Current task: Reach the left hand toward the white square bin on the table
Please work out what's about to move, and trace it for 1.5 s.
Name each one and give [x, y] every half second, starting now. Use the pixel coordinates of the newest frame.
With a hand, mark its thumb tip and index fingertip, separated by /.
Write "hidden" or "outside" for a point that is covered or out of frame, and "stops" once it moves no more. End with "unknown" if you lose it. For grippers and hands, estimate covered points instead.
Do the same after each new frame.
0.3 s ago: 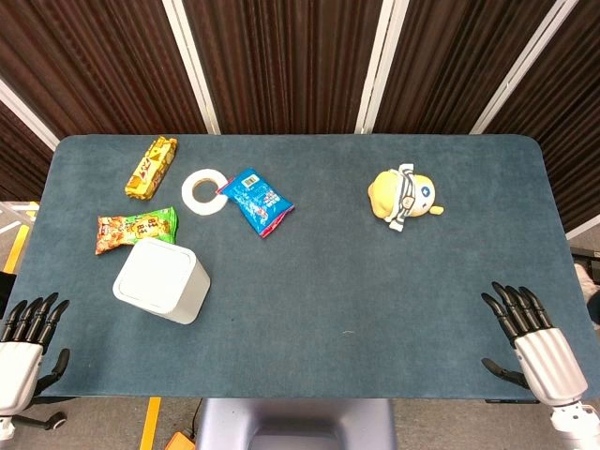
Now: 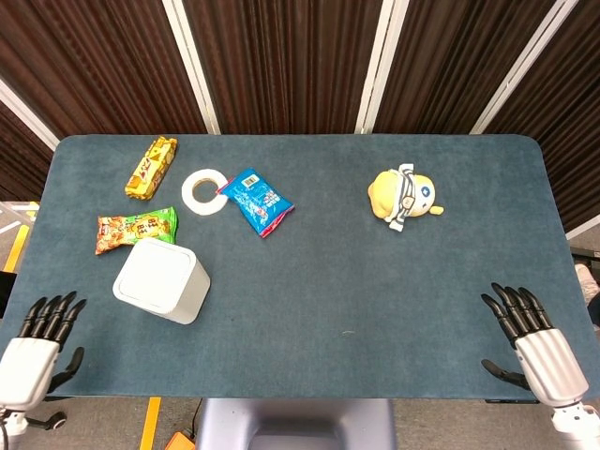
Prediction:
left robot hand: [81, 348]/[85, 300] [130, 326]/[142, 281] [133, 329]/[145, 285] [118, 324]/[123, 278]

